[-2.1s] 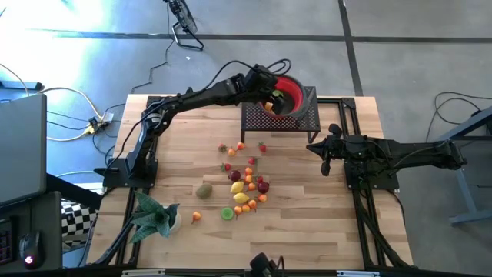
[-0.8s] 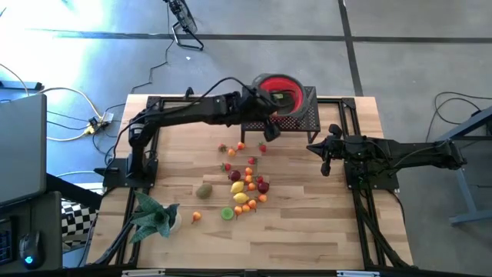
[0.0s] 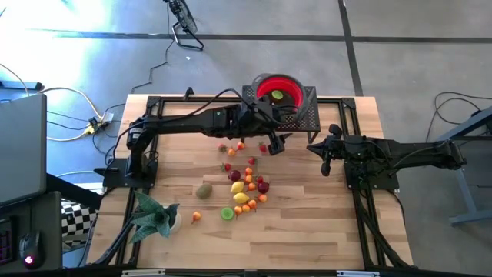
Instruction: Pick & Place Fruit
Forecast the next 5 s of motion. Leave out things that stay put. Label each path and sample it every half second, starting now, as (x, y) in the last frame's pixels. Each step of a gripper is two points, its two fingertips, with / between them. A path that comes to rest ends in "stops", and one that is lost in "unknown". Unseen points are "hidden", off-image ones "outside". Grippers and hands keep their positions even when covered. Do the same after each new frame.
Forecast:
robot's left gripper: (285, 112)/(292, 132) (287, 111)/(293, 130) (289, 111)/(296, 129) (269, 113)/(276, 131) (242, 122)/(247, 141) (229, 124)/(234, 143) (221, 126)/(227, 144) (202, 124)/(209, 142) (199, 125)/(205, 142) stops
robot's right gripper: (307, 148)/(307, 147) (308, 142)/(308, 142) (309, 142)/(309, 142) (309, 142)/(309, 142) (309, 142)/(309, 142) (308, 141)/(308, 141) (308, 141)/(308, 141) (307, 139)/(307, 139) (289, 143)/(289, 143) (268, 153)/(268, 153) (264, 169)/(264, 169)

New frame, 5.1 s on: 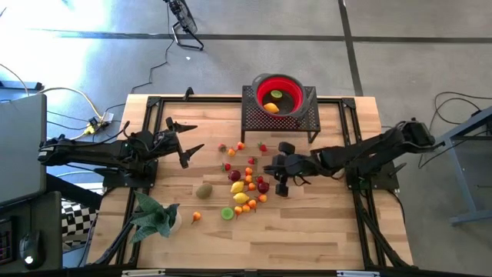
robot's right gripper: (263, 172)/(264, 171) (262, 189)/(263, 176) (263, 189)/(266, 177) (262, 192)/(265, 182) (258, 186)/(262, 176) (255, 185)/(259, 175) (255, 178)/(259, 168) (258, 178)/(263, 167) (262, 191)/(266, 181) stops

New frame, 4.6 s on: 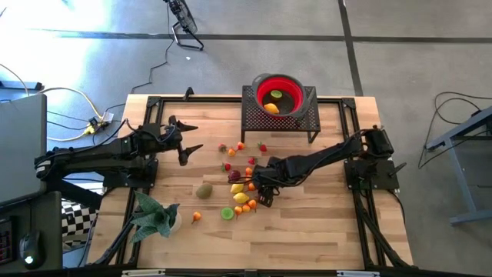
dark red plum: (263, 187) hidden hidden hidden hidden hidden (261, 179) (265, 142) (270, 97) (269, 84) (271, 89)
robot's right gripper: (259, 191)/(263, 181) (261, 193)/(264, 183) (260, 192)/(264, 182) (258, 193)/(262, 183) (259, 192)/(262, 183) (259, 193)/(262, 184) (256, 183)/(260, 174) (258, 144)/(263, 136) (264, 97)/(271, 91) (259, 85)/(267, 78) (264, 92)/(272, 86)

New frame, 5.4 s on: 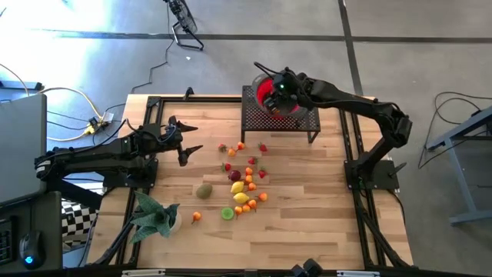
robot's right gripper: (273, 95)/(280, 90) (275, 99)/(282, 94) (274, 100)/(285, 91) (274, 102)/(282, 94) (264, 121)/(267, 115) (258, 147)/(259, 143) (264, 167)/(265, 164) (264, 181)/(265, 178) (258, 178)/(258, 176) (255, 185)/(255, 185) (254, 188)/(254, 188)

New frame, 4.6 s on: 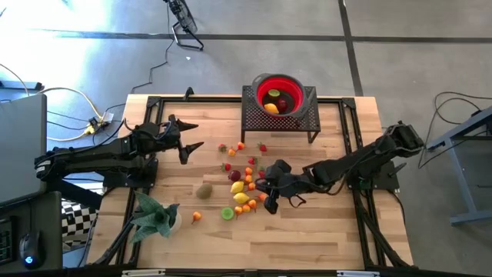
robot's right gripper: (256, 187)/(256, 187) (255, 189)/(255, 189) (257, 189)/(258, 186) (259, 194)/(260, 186) (258, 199)/(258, 192) (260, 200)/(260, 193) (262, 190)/(263, 183) (261, 190)/(263, 183) (263, 194)/(265, 188) (262, 195)/(263, 188) (261, 197)/(263, 191)

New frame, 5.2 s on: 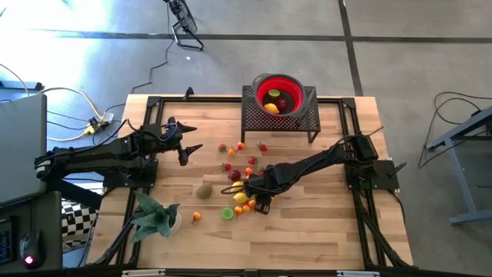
robot's right gripper: (261, 198)/(263, 191) (259, 197)/(262, 190) (261, 196)/(264, 190) (264, 197)/(267, 191) (265, 194)/(266, 193) (265, 193)/(265, 193) (265, 190)/(265, 190) (265, 163)/(265, 163) (271, 120)/(271, 120) (278, 86)/(279, 86) (278, 86)/(278, 86)

